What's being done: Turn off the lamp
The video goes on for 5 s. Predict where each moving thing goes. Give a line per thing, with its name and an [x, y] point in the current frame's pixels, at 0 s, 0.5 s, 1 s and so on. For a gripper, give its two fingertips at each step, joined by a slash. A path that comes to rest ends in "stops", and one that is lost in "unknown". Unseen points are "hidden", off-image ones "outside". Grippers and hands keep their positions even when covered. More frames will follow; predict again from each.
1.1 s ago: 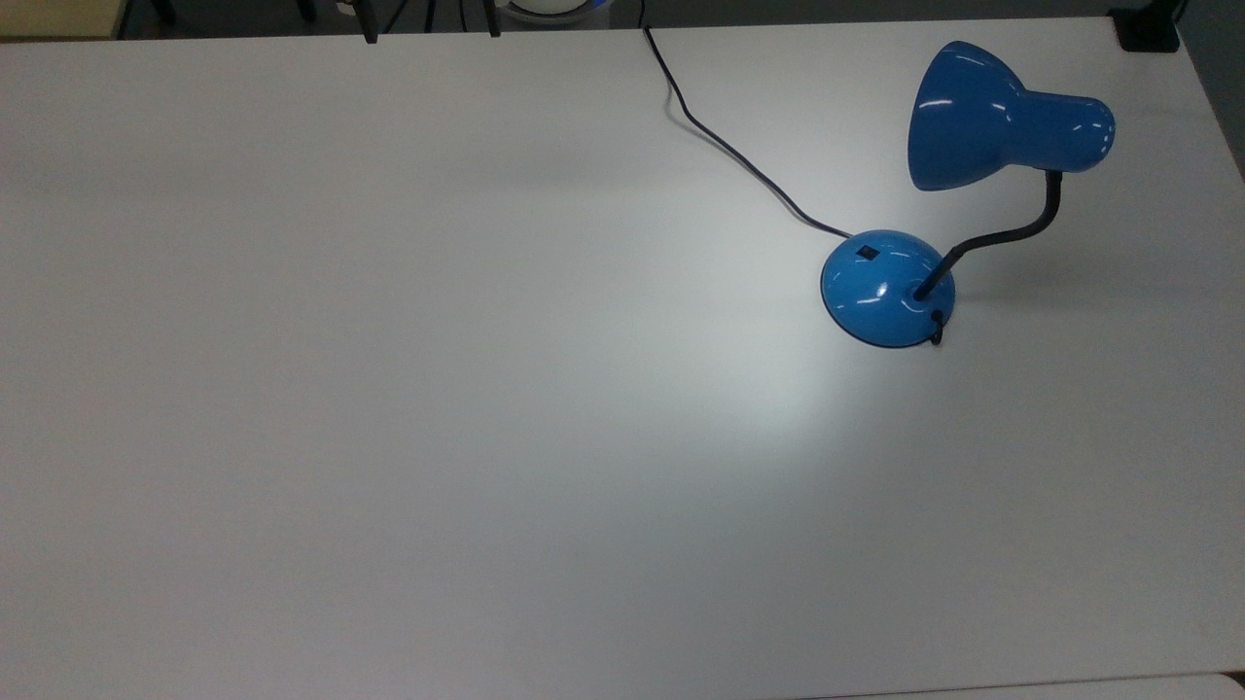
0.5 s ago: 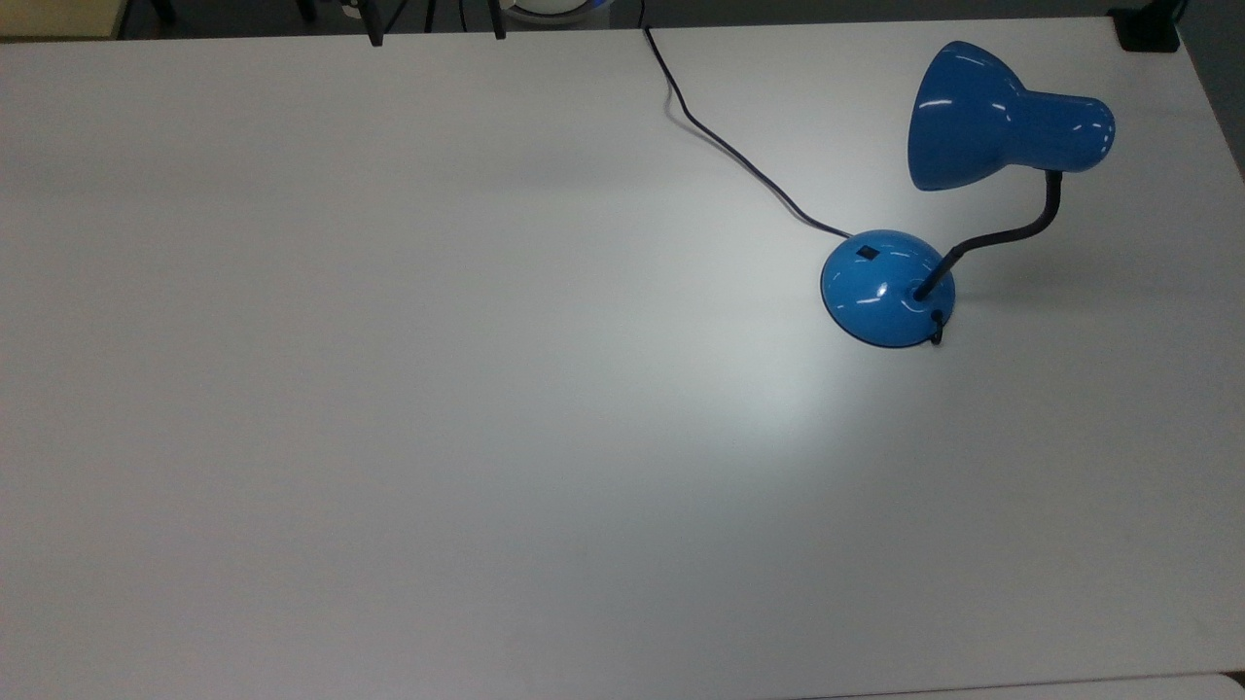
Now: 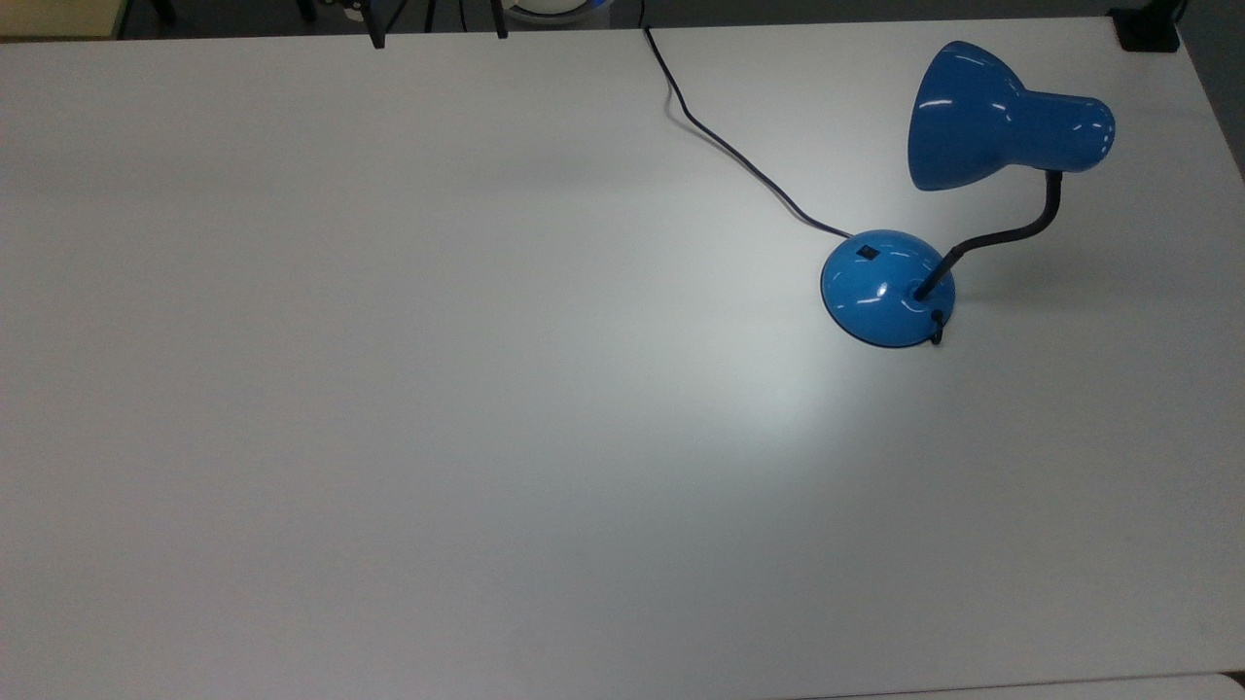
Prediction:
gripper: [391, 43]/[500, 33] [435, 37]/[533, 1] [561, 55]/[636, 21] [738, 105]/[745, 104] [820, 193]/[821, 193] [863, 231]/[863, 231] [867, 248]/[868, 248] [868, 255]/[869, 255] [868, 255]/[869, 255] [809, 220]/[810, 221] [691, 147]/[721, 151]

